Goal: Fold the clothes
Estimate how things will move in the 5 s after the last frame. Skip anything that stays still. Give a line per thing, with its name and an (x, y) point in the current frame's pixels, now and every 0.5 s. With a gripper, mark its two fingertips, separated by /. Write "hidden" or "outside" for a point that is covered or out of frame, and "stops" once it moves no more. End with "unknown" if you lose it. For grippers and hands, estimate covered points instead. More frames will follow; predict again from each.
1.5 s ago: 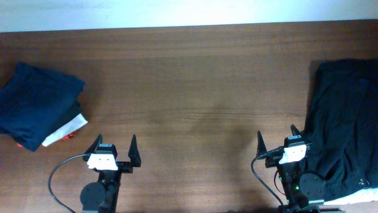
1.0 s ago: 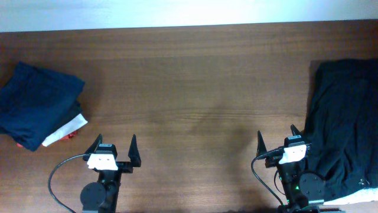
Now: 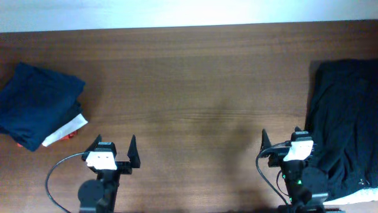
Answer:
black shorts: (348, 130) (347, 131) (345, 131) (301, 119) (276, 114) (276, 114) (266, 117) (232, 127) (225, 125) (217, 110) (203, 104)
robot's left gripper: (102, 135)/(134, 136) (104, 119)/(136, 119) (105, 117)/(136, 117) (104, 113)/(136, 113) (125, 107)/(152, 110) (186, 136)/(207, 133) (177, 144)/(177, 144) (152, 135)/(152, 135) (149, 133)/(151, 133) (148, 133)/(151, 132) (106, 71)/(109, 70)
robot's right gripper: (264, 130)/(295, 128) (263, 125)/(293, 125) (300, 137)/(319, 151) (254, 95)/(254, 96) (270, 104)/(292, 117) (293, 120)/(313, 140) (290, 119)/(309, 137) (232, 74)/(254, 71) (230, 70)/(238, 68) (208, 28)/(231, 20) (300, 87)/(325, 102)

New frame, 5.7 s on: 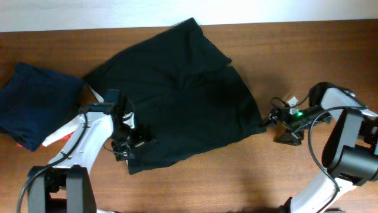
black shorts: (176, 101) (183, 101) (189, 102) (187, 99) (180, 94) (182, 98) (190, 98) (199, 98) (201, 99) stops
robot's left gripper: (134, 156)/(158, 143) (138, 155)/(162, 142) (149, 171)/(171, 154) (161, 172)/(161, 172) (125, 158)/(139, 146) (138, 181)/(151, 159) (141, 168)/(142, 165) (145, 142)/(145, 142) (138, 149)/(138, 149) (132, 129)/(132, 128) (123, 120)/(133, 105)
robot's right gripper: (260, 127)/(275, 141) (256, 125)/(261, 128) (280, 128)/(281, 128) (280, 129)/(281, 129) (263, 125)/(263, 126) (265, 126)/(265, 127) (265, 127)/(266, 128) (296, 120)/(297, 121) (305, 83)/(305, 83) (264, 60)/(265, 60) (233, 49)/(250, 47)

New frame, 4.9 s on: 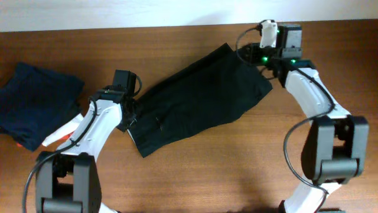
black shorts: (198, 99) (206, 106) (213, 112) (218, 116) (218, 118) (219, 119) (218, 120) (219, 121) (221, 123) (219, 123) (217, 123)
robot's left gripper: (127, 121)/(132, 116) (122, 124)/(134, 110) (120, 137)/(138, 121) (130, 99)/(153, 91) (145, 95)/(164, 92) (152, 106)/(152, 106) (151, 107)/(151, 107) (151, 112)/(151, 112) (150, 146)/(150, 146) (144, 136)/(144, 136) (137, 127)/(139, 126)
robot's right gripper: (241, 49)/(251, 48) (258, 84)/(274, 87) (267, 100)/(267, 100) (293, 134)/(293, 135) (289, 121)/(305, 128) (279, 97)/(292, 102) (268, 103)/(281, 107) (274, 110)/(274, 110) (294, 98)/(295, 98) (285, 85)/(287, 86) (283, 82)/(286, 83)

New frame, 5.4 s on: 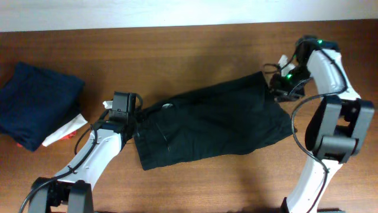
black shorts: (215, 124) (216, 124) (217, 122) (219, 120) (219, 119) (216, 116) (206, 114) (195, 112) (189, 111) (203, 113) (207, 116)
robot's left gripper: (139, 122)/(142, 119) (138, 122)/(141, 120) (133, 122)/(145, 112) (136, 130)/(158, 118) (147, 138)/(164, 131) (150, 127)/(150, 127) (146, 106)/(146, 106) (149, 97)/(149, 97) (148, 96)/(148, 96) (193, 94)/(193, 94) (206, 98)/(211, 97)
robot's right gripper: (266, 99)/(276, 101) (263, 93)/(263, 93) (266, 77)/(275, 78) (277, 103)/(287, 105) (279, 103)/(289, 106) (264, 101)/(268, 102) (194, 128)/(195, 127) (168, 131)/(171, 129) (232, 110)/(237, 110) (234, 130)/(239, 129) (234, 132)/(238, 132)

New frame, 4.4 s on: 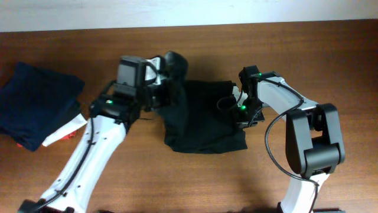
black shorts: (202, 112) (207, 116) (207, 117) (210, 117) (219, 116) (228, 114) (226, 119) (226, 121) (228, 122) (165, 101) (85, 74)
robot's left gripper: (179, 91)/(179, 91) (208, 98)/(208, 98) (188, 75)/(196, 74) (175, 90)/(182, 89) (184, 111)/(185, 111) (189, 100)/(192, 100) (183, 128)/(185, 128) (194, 92)/(214, 98) (211, 102)/(212, 102) (112, 60)/(112, 59) (29, 50)/(29, 49)
robot's right gripper: (235, 129)/(239, 128) (234, 131)/(238, 130) (278, 89)/(286, 91) (219, 129)/(225, 129) (255, 120)/(264, 120) (252, 115)/(262, 115) (266, 114)/(280, 115) (266, 115)/(280, 115) (266, 115)/(280, 116) (272, 116)/(286, 117) (271, 116)/(286, 117)

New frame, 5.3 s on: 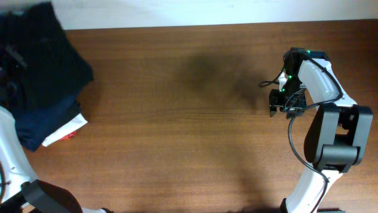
black shorts: (37, 58) (36, 95) (37, 98) stops
robot's left gripper: (17, 46)/(17, 46) outside (1, 96)/(15, 85) (136, 104)/(161, 103) (114, 114)/(146, 113) (104, 141)/(138, 143) (104, 141)/(138, 144) (104, 141)/(138, 144) (104, 141)/(138, 144) (104, 141)/(138, 144) (101, 132)/(132, 133)
robot's right gripper: (271, 116)/(286, 118) (271, 117)/(287, 119) (271, 117)/(287, 119) (252, 122)/(277, 128) (267, 124)/(292, 129) (276, 129)/(307, 128) (264, 116)/(296, 104) (263, 128)/(297, 120) (262, 131)/(294, 126) stops

